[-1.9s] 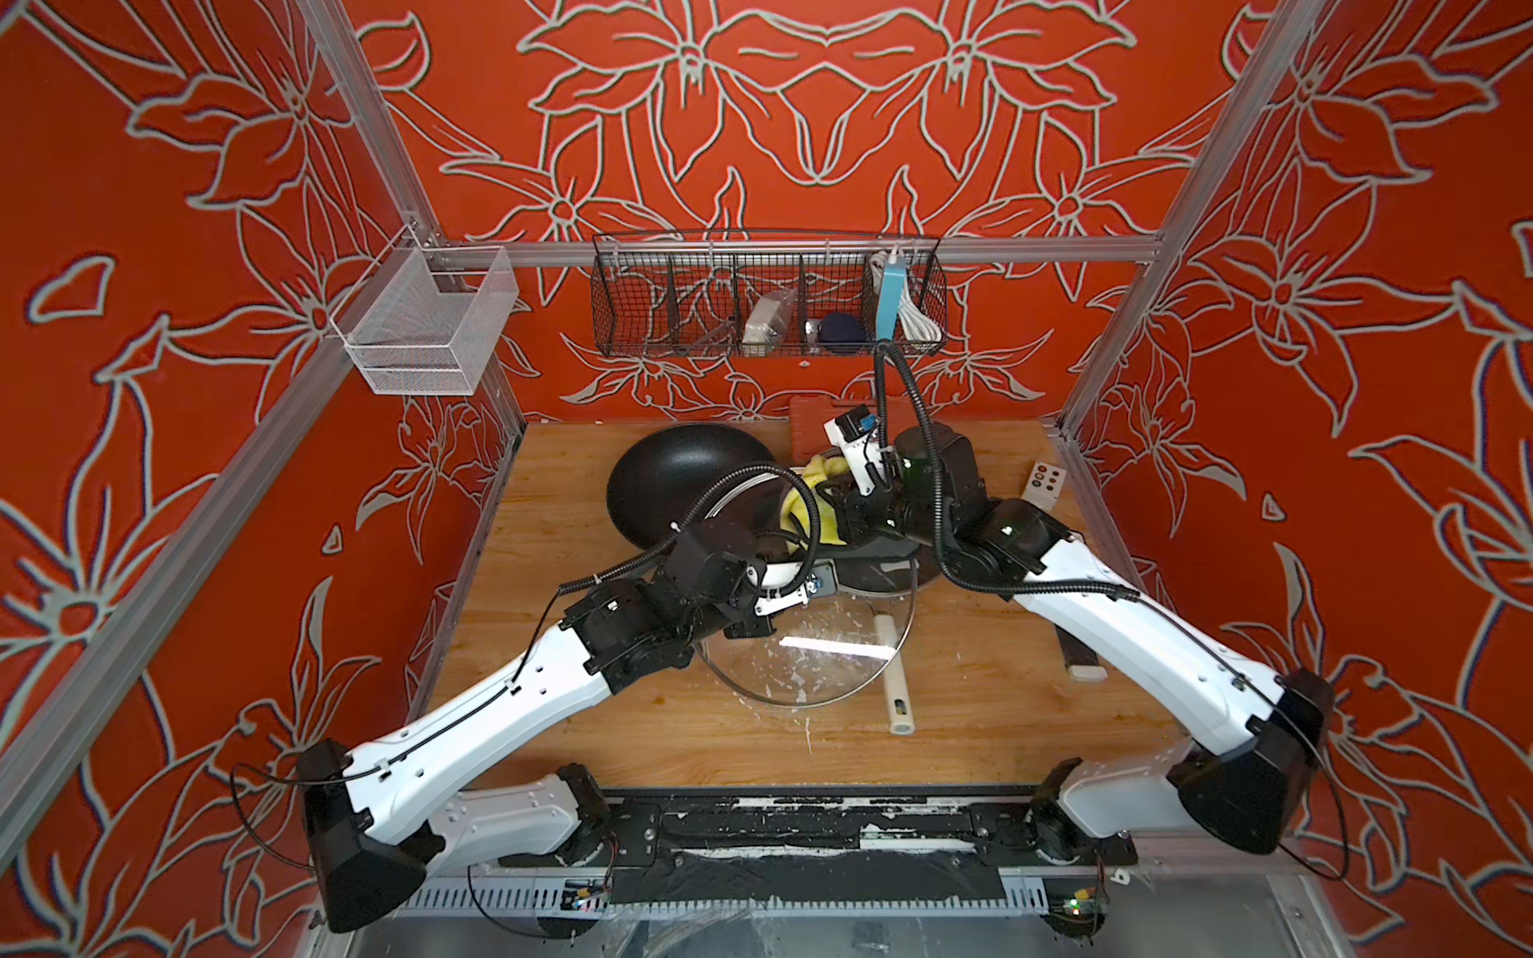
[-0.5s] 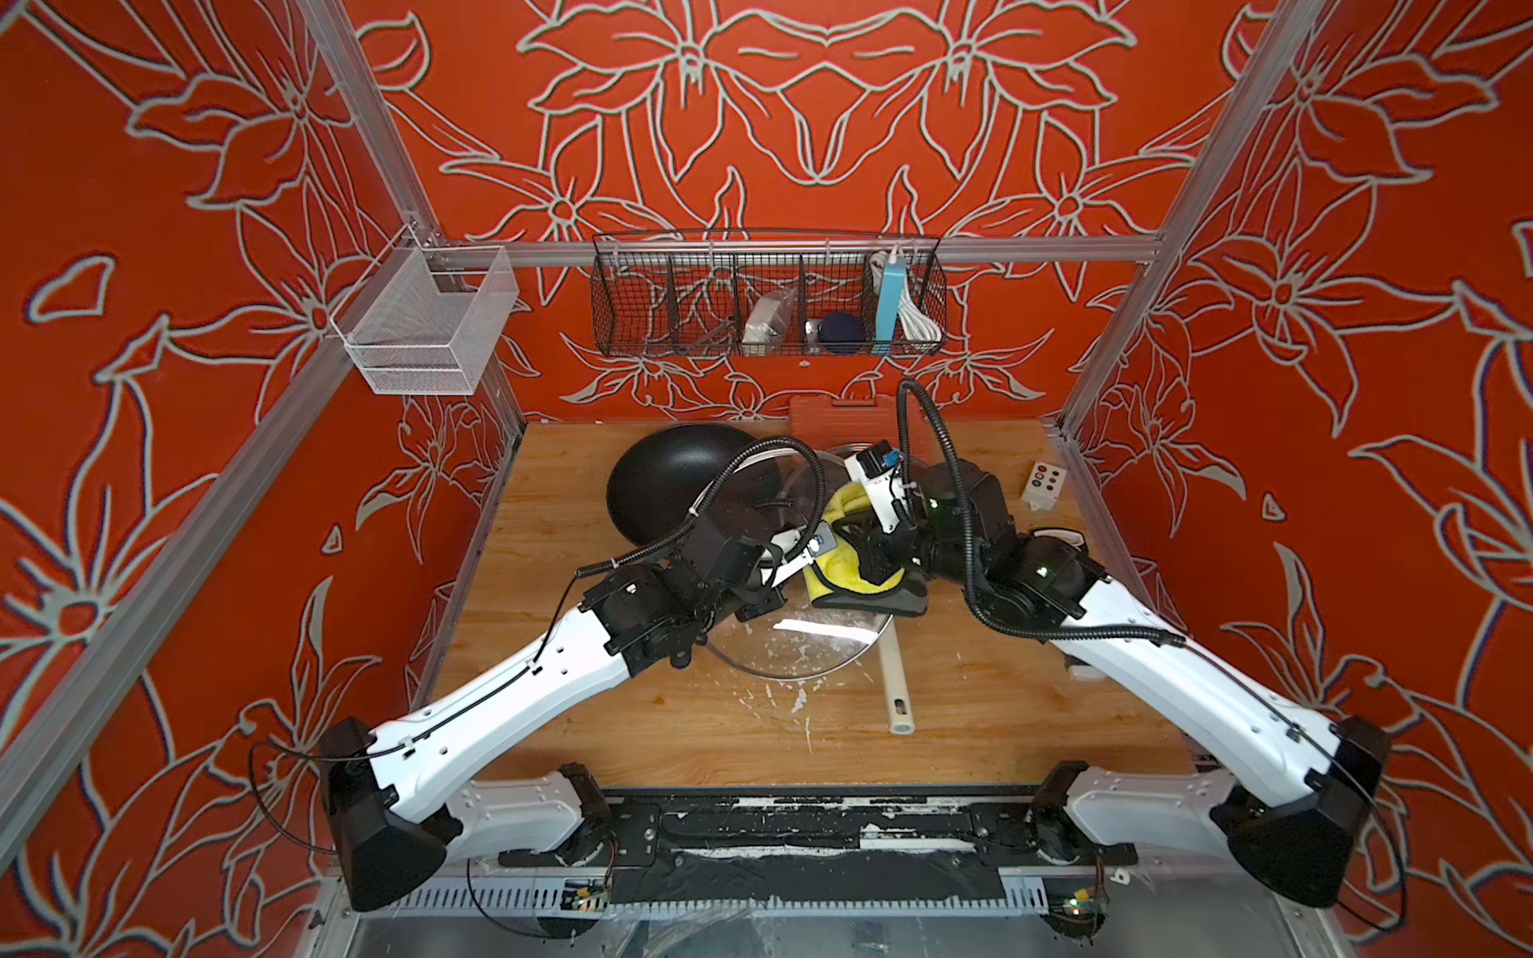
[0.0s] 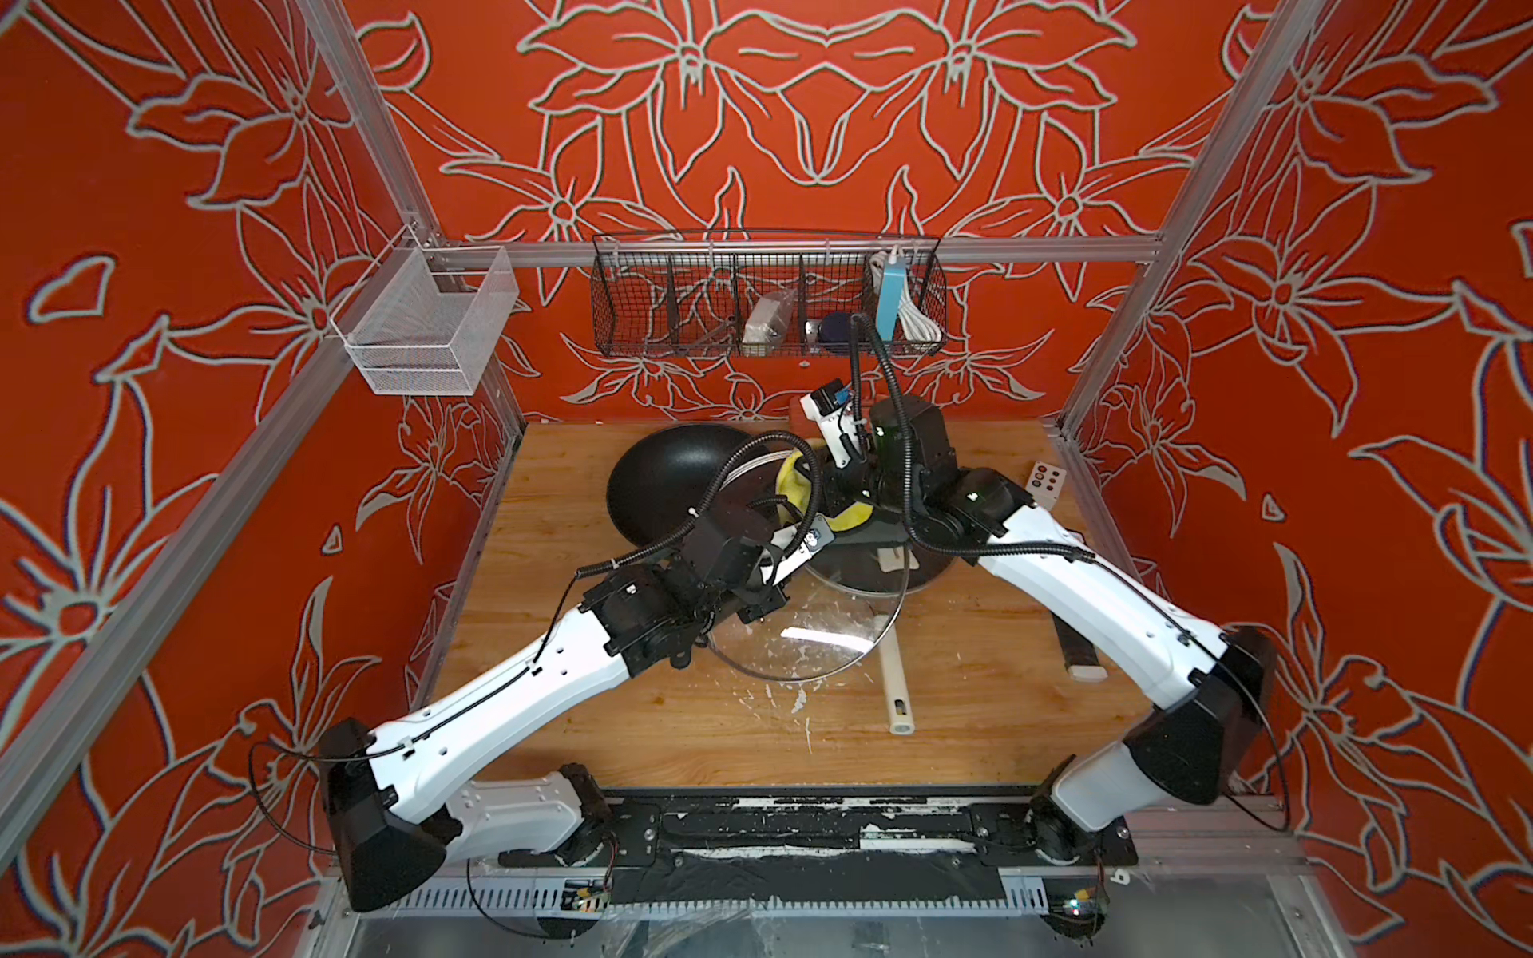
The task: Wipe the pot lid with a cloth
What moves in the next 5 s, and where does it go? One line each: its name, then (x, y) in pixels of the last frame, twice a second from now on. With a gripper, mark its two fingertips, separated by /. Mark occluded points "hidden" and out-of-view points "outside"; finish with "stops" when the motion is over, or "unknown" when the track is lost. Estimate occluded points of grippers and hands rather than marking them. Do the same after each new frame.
glass lid with black knob: (802, 565) (802, 565) (787, 547) (777, 535) (774, 530) (771, 527) stops
yellow cloth: (831, 496) (814, 481) (825, 483) (829, 494) (825, 518) (822, 536) (824, 525) (783, 592) (800, 570) (816, 539) (824, 522)
left gripper: (786, 551)/(798, 568) (786, 551)/(798, 568) (775, 536)/(790, 550) (767, 526)/(784, 537) (763, 522)/(781, 533) (759, 520)/(778, 529) (759, 517)/(778, 527) (750, 505)/(769, 515) stops
right gripper: (805, 474)/(810, 462) (795, 455)/(800, 443) (816, 473)/(821, 461) (826, 503)/(831, 491) (819, 550)/(826, 538) (814, 570)/(822, 558) (814, 503)/(822, 491) (783, 584)/(790, 572) (786, 532)/(793, 520) (793, 485)/(801, 473) (798, 460)/(805, 448)

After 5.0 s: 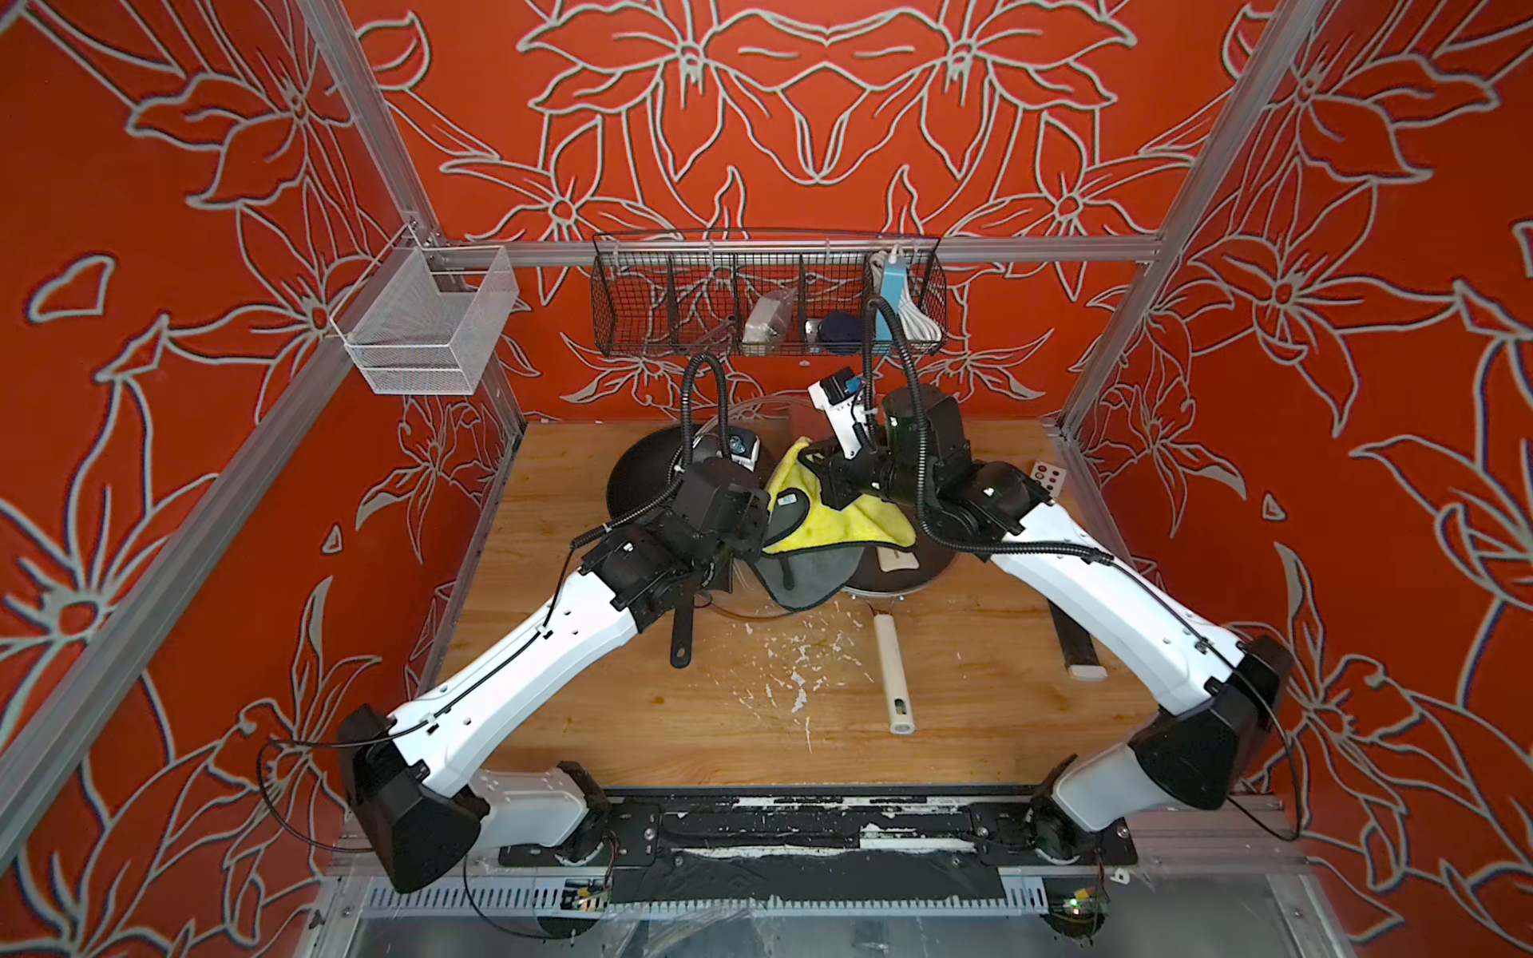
glass lid with black knob: (766, 517) (766, 515) (765, 502) (764, 497) (755, 488) (718, 500) (705, 503) (702, 509) (704, 483) stops
yellow cloth: (824, 522) (817, 546) (804, 584) (798, 598) (792, 597) (827, 631) (807, 705) (802, 727) stops
left gripper: (750, 508)/(769, 517) (750, 508)/(769, 517) (750, 499)/(769, 508) (750, 494)/(769, 504) (741, 486)/(760, 496) (703, 493)/(722, 501) (691, 496)/(710, 503) (688, 502)/(707, 507) (693, 476)/(712, 481) (696, 460)/(716, 465) (693, 462)/(712, 467)
right gripper: (798, 460)/(805, 448) (795, 493)/(802, 481) (781, 536)/(788, 524) (773, 557)/(780, 545) (786, 557)/(793, 545) (821, 598)/(828, 586) (819, 654)/(826, 644) (803, 660)/(826, 645) (842, 651)/(874, 638) (882, 678)/(913, 664) (898, 690)/(929, 677)

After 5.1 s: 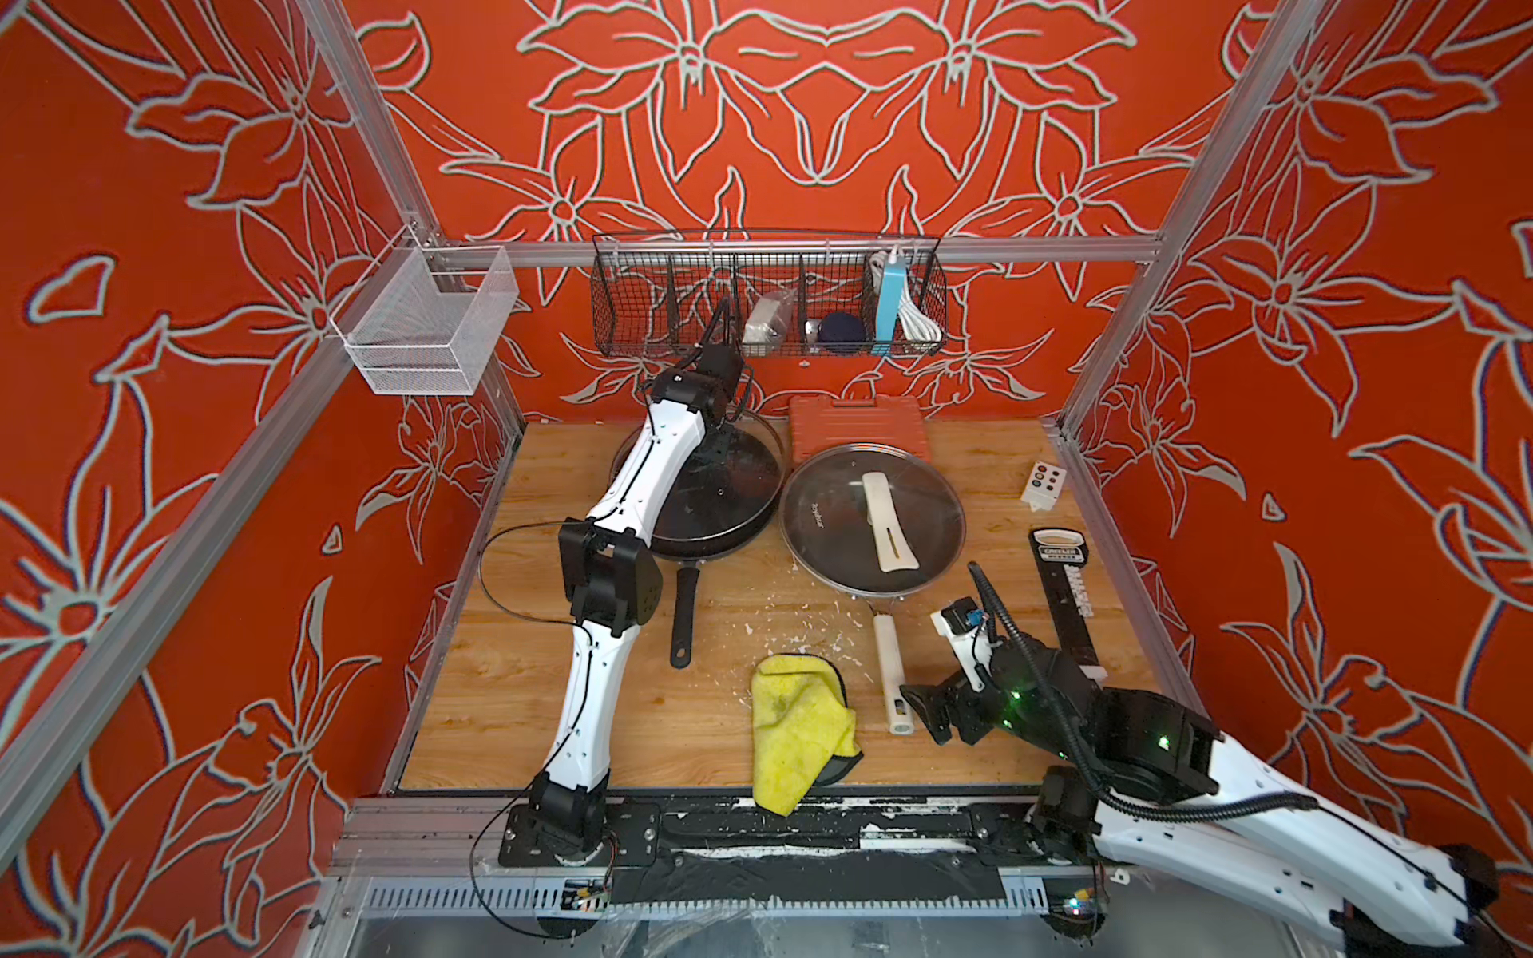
left gripper: (692, 462)/(711, 467) (689, 466)/(708, 471) (688, 471)/(707, 476) (685, 474)/(704, 479) (685, 474)/(704, 479) (685, 474)/(704, 479) (675, 474)/(711, 481) (680, 467)/(721, 474) (699, 517)/(740, 525) (723, 589)/(743, 568) (738, 644)/(759, 613)
right gripper: (901, 692)/(932, 680) (901, 692)/(932, 680) (901, 692)/(932, 680) (903, 692)/(934, 680) (903, 692)/(934, 680) (903, 692)/(934, 680) (903, 690)/(934, 678) (905, 685)/(937, 673) (879, 575)/(915, 565) (865, 532)/(905, 522) (862, 520)/(901, 510)

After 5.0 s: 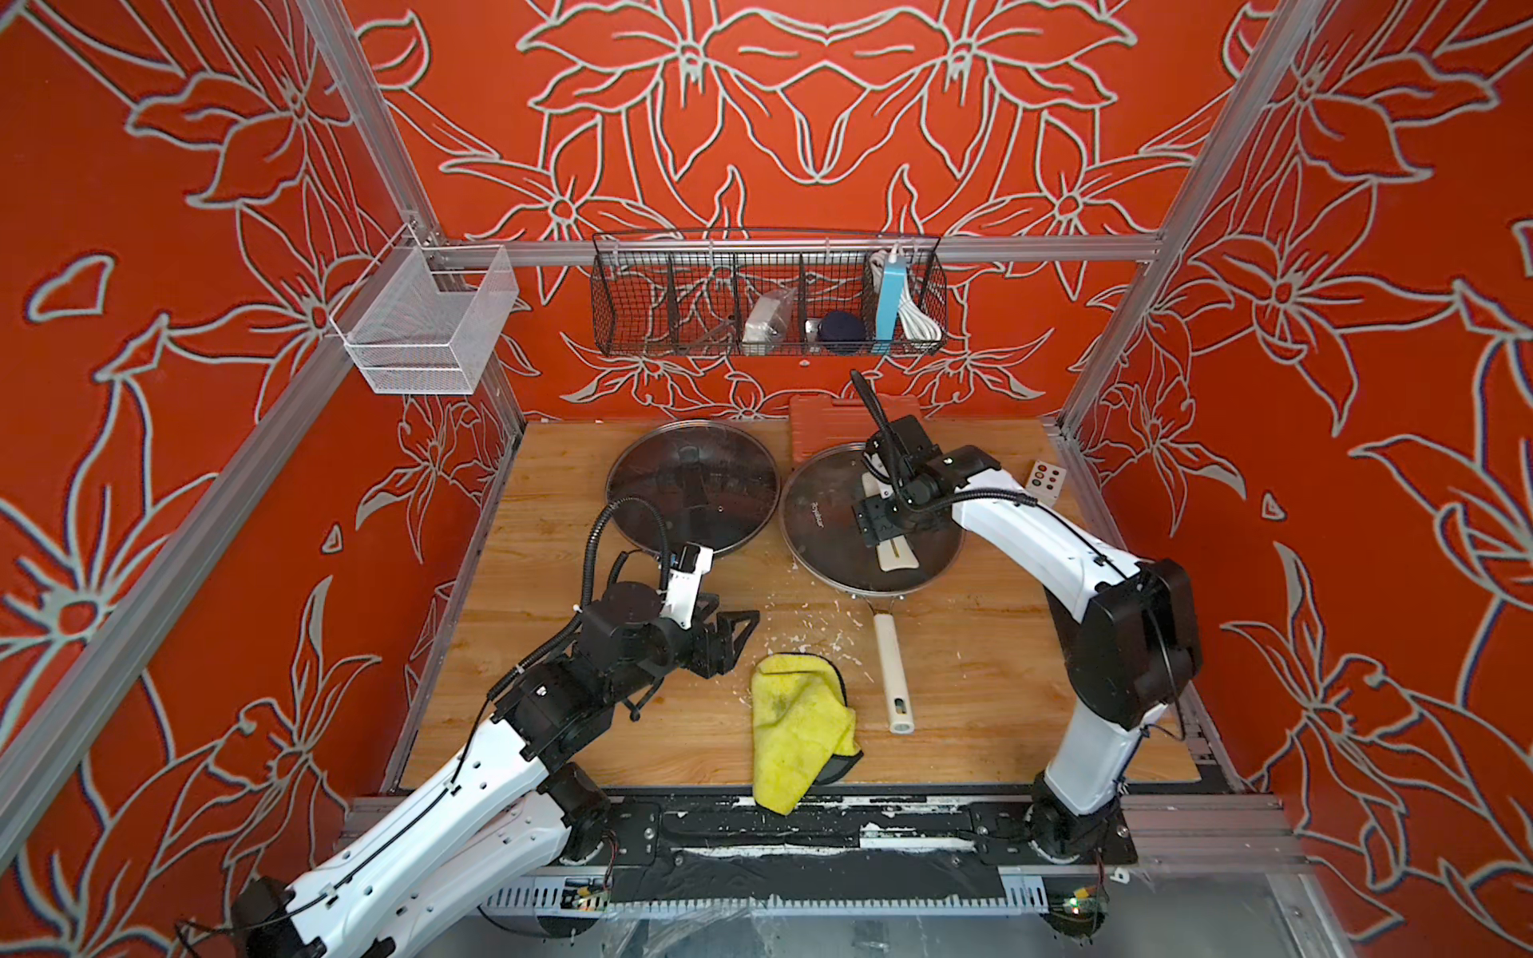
glass lid with cream handle: (872, 517) (870, 517) (870, 517) (874, 504) (891, 499) (921, 510) (940, 520) (904, 519) (877, 514) (862, 514) (842, 516)
yellow cloth: (802, 728) (802, 728) (802, 728) (802, 730) (803, 732) (807, 717) (761, 633) (780, 581) (807, 544) (819, 513) (824, 487)
left gripper: (738, 644)/(759, 613) (758, 673)/(783, 647) (769, 711)/(800, 691) (783, 747)/(813, 731) (802, 748)/(817, 738) (802, 717)/(815, 706) (756, 623)/(766, 611) (774, 566)/(778, 556) (797, 525)/(798, 514) (813, 492)/(812, 483) (824, 464)/(822, 454)
right gripper: (862, 520)/(901, 510) (871, 518)/(899, 508) (874, 516)/(898, 506) (880, 501)/(904, 491) (896, 495)/(920, 485) (938, 514)/(960, 504) (954, 527)/(970, 510) (927, 534)/(927, 518) (910, 536)/(903, 522) (901, 538)/(895, 524) (885, 542)/(882, 528)

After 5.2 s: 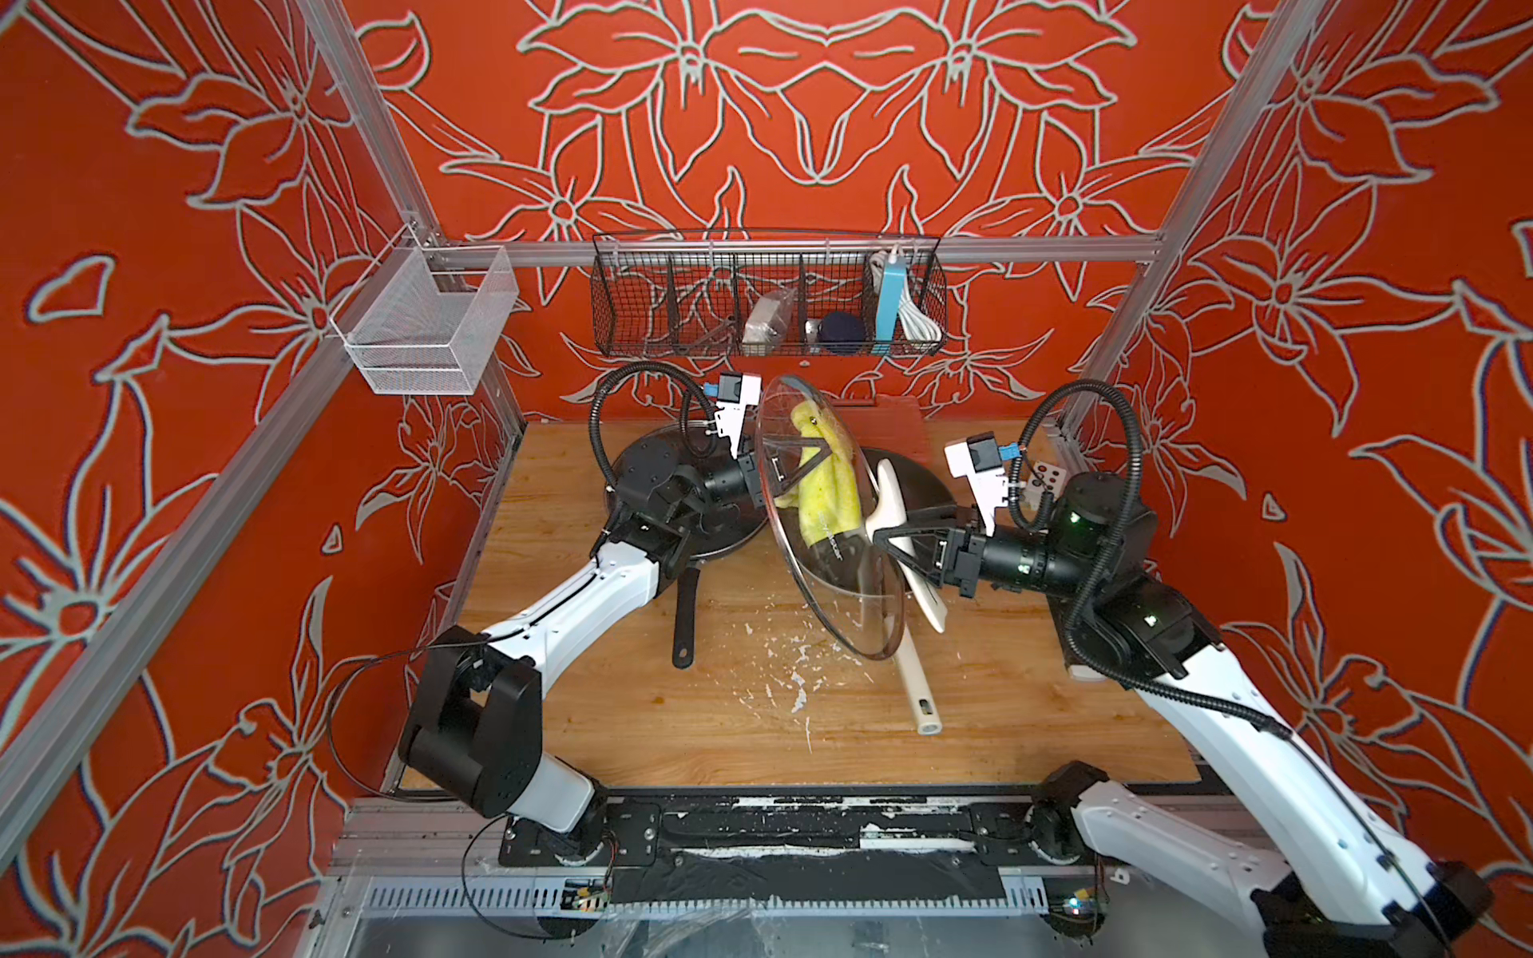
yellow cloth: (826, 477) (833, 496) (858, 541) (859, 581) (837, 611) (799, 610) (769, 578) (782, 529) (802, 481) (827, 486) (846, 498)
left gripper: (829, 453)/(826, 443) (848, 474)/(846, 462) (860, 525)/(855, 513) (869, 562)/(865, 550) (841, 593)/(838, 581) (789, 592)/(787, 580) (760, 557)/(756, 545) (781, 506)/(776, 494) (805, 455)/(800, 443) (837, 459)/(834, 449) (862, 477)/(860, 465)

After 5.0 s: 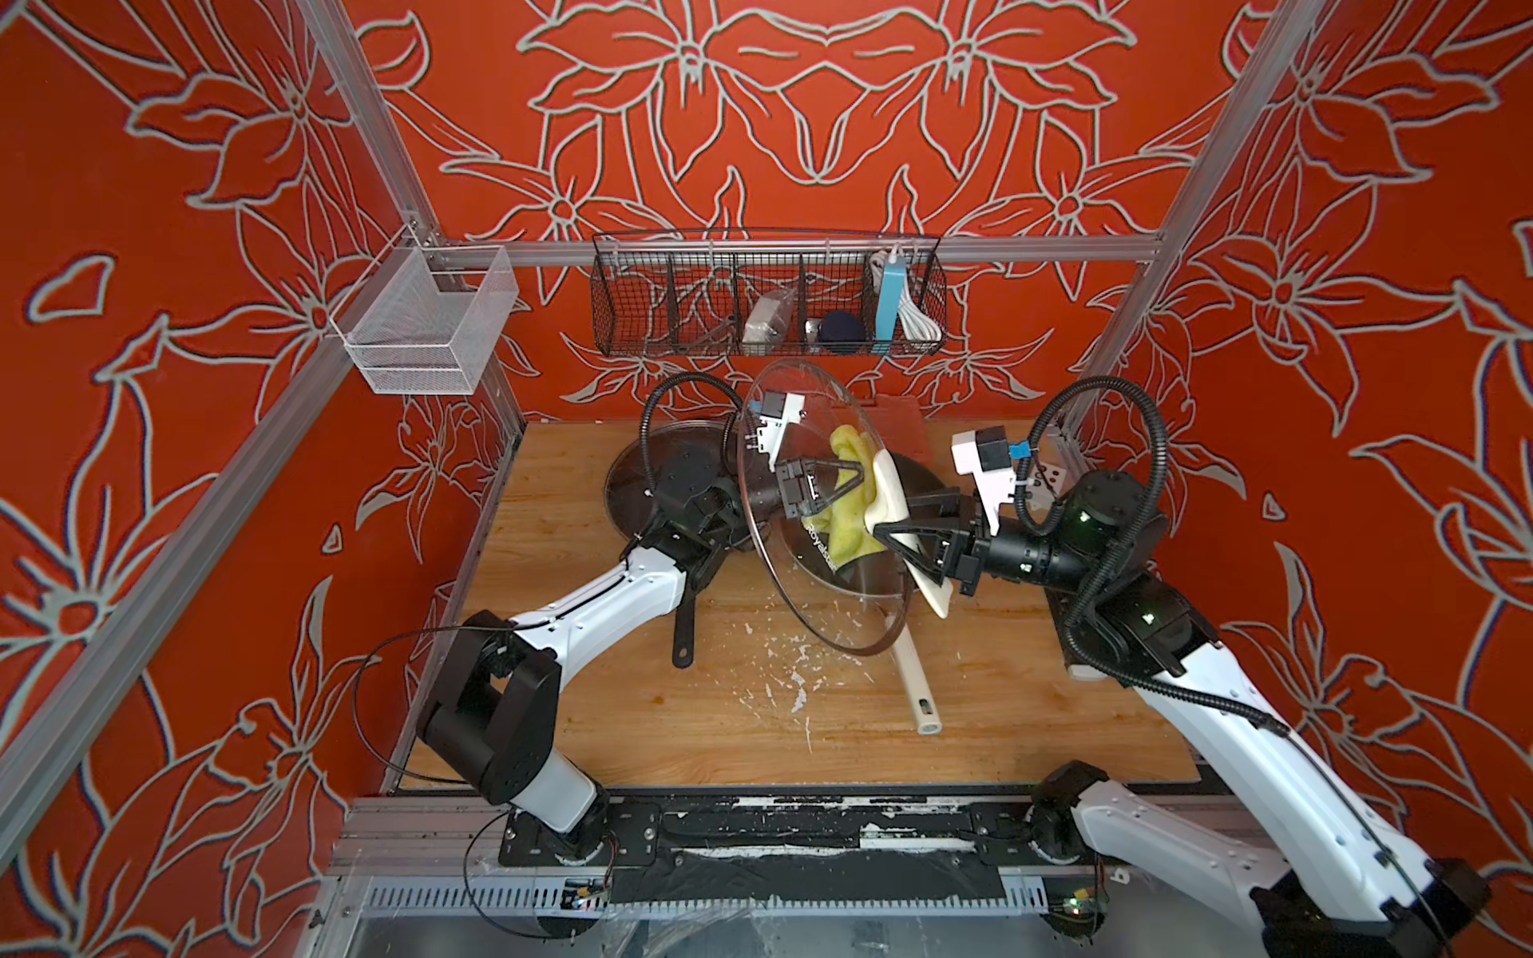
glass lid with cream handle: (826, 505) (823, 518) (819, 529) (819, 530) (820, 536) (826, 544) (830, 536) (839, 532) (858, 547) (872, 556) (857, 558)
yellow cloth: (846, 498) (863, 548) (861, 589) (829, 604) (790, 589) (790, 546) (801, 526) (810, 513) (819, 530) (830, 534) (818, 526)
left gripper: (862, 477)/(860, 465) (876, 520)/(873, 508) (873, 566)/(870, 554) (829, 587)/(828, 573) (784, 570)/(779, 556) (788, 524)/(783, 510) (808, 503)/(805, 489) (830, 489)/(827, 474) (848, 503)/(846, 489) (861, 509)/(859, 496) (835, 503)/(833, 493)
right gripper: (879, 536)/(877, 525) (876, 543)/(874, 531) (874, 551)/(872, 539) (874, 554)/(871, 542) (874, 559)/(871, 546) (884, 572)/(881, 558) (876, 575)/(873, 562) (873, 581)/(870, 569) (886, 598)/(884, 586) (900, 606)/(899, 594) (898, 601)/(897, 589)

